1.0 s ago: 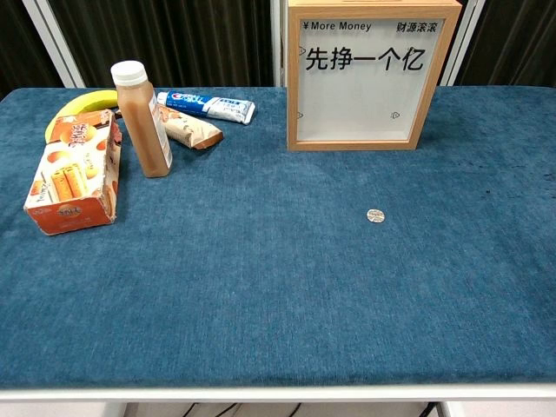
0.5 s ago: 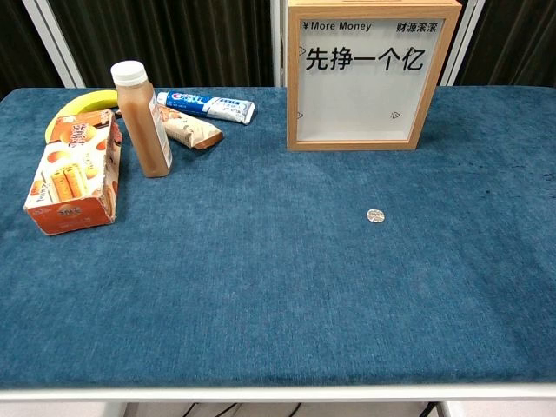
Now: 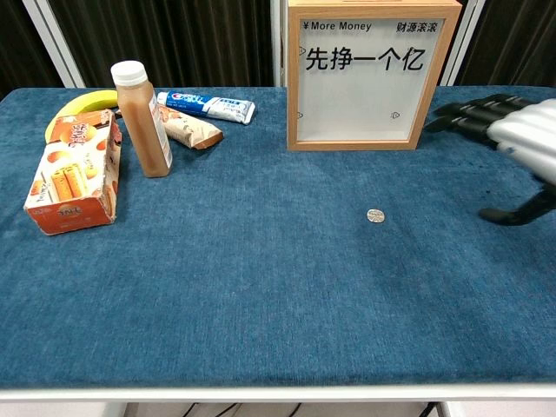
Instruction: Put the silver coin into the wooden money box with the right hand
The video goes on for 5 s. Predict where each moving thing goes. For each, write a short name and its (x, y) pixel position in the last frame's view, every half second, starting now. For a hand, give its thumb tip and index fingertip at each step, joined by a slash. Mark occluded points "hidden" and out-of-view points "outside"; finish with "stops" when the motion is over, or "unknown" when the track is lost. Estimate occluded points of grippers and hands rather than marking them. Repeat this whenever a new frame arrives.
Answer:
right robot hand: (480, 213)/(425, 129) (421, 227)/(375, 162) (398, 231)/(369, 195) (390, 229)/(369, 204) (388, 228)/(370, 210) (388, 226)/(371, 212) (386, 223)/(373, 214) (386, 221)/(377, 214) (385, 218)/(382, 213) stops

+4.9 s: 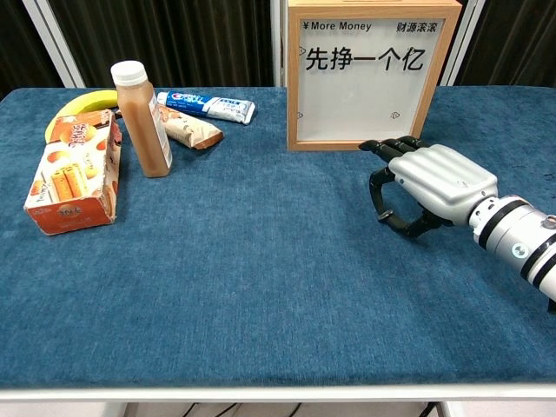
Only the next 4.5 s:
silver coin: (385, 215) (385, 214) (386, 213) (393, 155) hidden hidden hidden hidden (356, 122) (363, 129)
right robot hand: (387, 218)/(383, 214) (387, 217)/(383, 213) (388, 215)/(386, 211) (394, 158)/(392, 152) outside outside outside outside outside outside

